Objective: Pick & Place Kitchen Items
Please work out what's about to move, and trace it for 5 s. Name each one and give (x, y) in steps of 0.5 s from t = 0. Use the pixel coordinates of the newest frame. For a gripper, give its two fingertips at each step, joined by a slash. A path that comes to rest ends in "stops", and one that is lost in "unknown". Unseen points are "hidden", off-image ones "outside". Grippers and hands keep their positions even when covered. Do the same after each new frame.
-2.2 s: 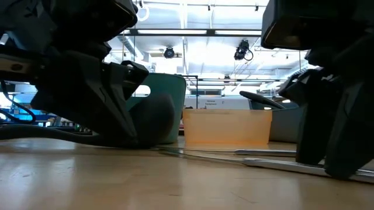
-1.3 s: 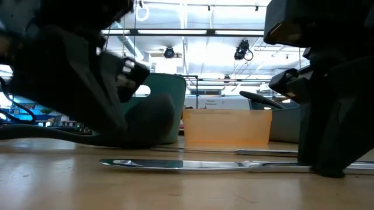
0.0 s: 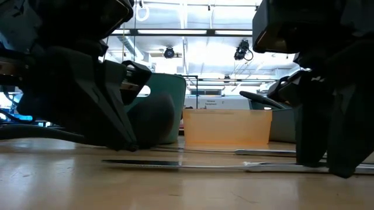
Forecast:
silver table knife: (244, 167) (247, 167) (249, 168) (249, 168) (250, 169) (252, 167) (255, 164) (251, 160) (247, 158) (245, 159) (243, 157)
robot's left gripper: (132, 146)/(131, 146) (126, 152)/(126, 152) (125, 188)/(124, 188) (122, 192)/(121, 193) (121, 193)/(120, 193) (121, 193)/(120, 194) (119, 195)/(119, 195) (125, 167)/(120, 169) (143, 129)/(132, 133) (148, 143)/(118, 145) (133, 153)/(112, 154)
robot's right gripper: (362, 197)/(327, 187) (370, 198)/(333, 188) (361, 196)/(328, 186) outside/(361, 195) outside outside outside outside outside outside outside/(370, 187)

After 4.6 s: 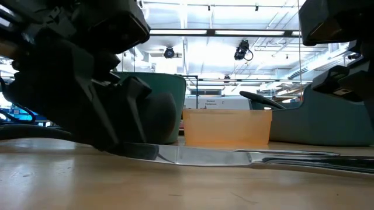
silver table knife: (245, 159) (243, 157) (241, 155) (239, 154) (236, 152) (232, 153) (229, 153) (228, 154) (193, 24) (221, 16) (249, 8)
robot's left gripper: (144, 147)/(117, 149) (133, 153)/(113, 154) (130, 152)/(128, 152) (127, 155)/(127, 155) (125, 156)/(125, 156) (130, 133)/(118, 133) outside (85, 45)/(85, 45) (83, 50)/(83, 49) stops
robot's right gripper: outside outside/(370, 187) outside/(370, 191) (373, 187)/(358, 181) (361, 183)/(355, 181) (369, 184)/(363, 183) (368, 184)/(362, 182) (353, 171)/(348, 170) (280, 61)/(278, 62) (272, 4)/(271, 7) (293, 21)/(292, 23)

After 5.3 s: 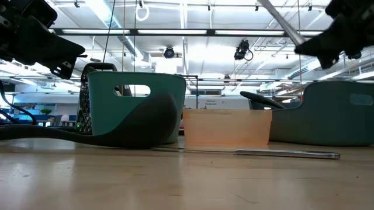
silver table knife: (266, 4) (255, 2) (238, 60) (226, 92) (225, 115) (225, 124) hidden hidden hidden hidden hidden
robot's right gripper: (297, 47)/(296, 48) (281, 39)/(281, 40) (260, 73)/(260, 73) (251, 93)/(251, 93) (247, 117)/(248, 117) (244, 129)/(246, 130) (239, 135)/(241, 136) (238, 135)/(240, 136) (233, 127)/(238, 129) (219, 53)/(220, 55) outside

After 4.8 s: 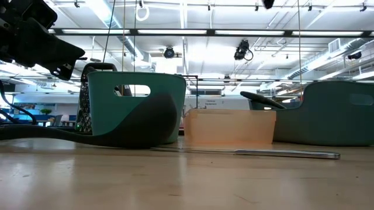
robot's left gripper: (83, 54)/(82, 53) (84, 54)/(83, 53) (84, 55)/(83, 54) (84, 56)/(83, 55) (81, 52)/(80, 51) (77, 12)/(75, 10) (20, 73)/(12, 71) (40, 103)/(7, 103) (46, 129)/(19, 133) (44, 137)/(17, 141) (37, 138)/(29, 139)
robot's right gripper: outside outside outside outside (301, 16)/(301, 16) (301, 20)/(300, 21) (300, 23)/(300, 24) (300, 25)/(300, 26) stops

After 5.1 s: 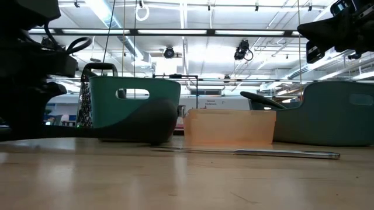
black ladle: (95, 128) (102, 98) (81, 29) (69, 2) (60, 3) (72, 6) (82, 5) (82, 2) (103, 2) (123, 37) (131, 59)
robot's left gripper: (37, 138)/(29, 139) (36, 116)/(24, 117) (67, 34)/(59, 33) (77, 8)/(73, 5) outside (79, 17)/(76, 13) (84, 23)/(82, 19) (85, 3)/(87, 3) (89, 9)/(90, 12) (103, 37)/(102, 41) (112, 44)/(110, 49)
robot's right gripper: (299, 28)/(299, 29) (299, 28)/(299, 29) (299, 28)/(299, 28) (299, 27)/(299, 27) (298, 25)/(298, 26) (298, 24)/(298, 25) (298, 24)/(298, 25) (298, 27)/(298, 27) (298, 31)/(297, 31) (298, 32)/(297, 33) (296, 42)/(296, 42)

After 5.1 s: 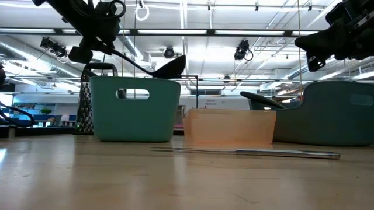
black ladle: (132, 62) (133, 64) (134, 68) (134, 77) (133, 86) (133, 92) (133, 96) (135, 102) (136, 107) stops
robot's left gripper: (113, 47)/(111, 52) (115, 48)/(112, 52) (123, 49)/(119, 53) (129, 58)/(124, 62) (133, 74)/(128, 77) (134, 83)/(129, 87) (134, 85)/(126, 90) (132, 83)/(127, 86) (134, 71)/(129, 74) outside outside

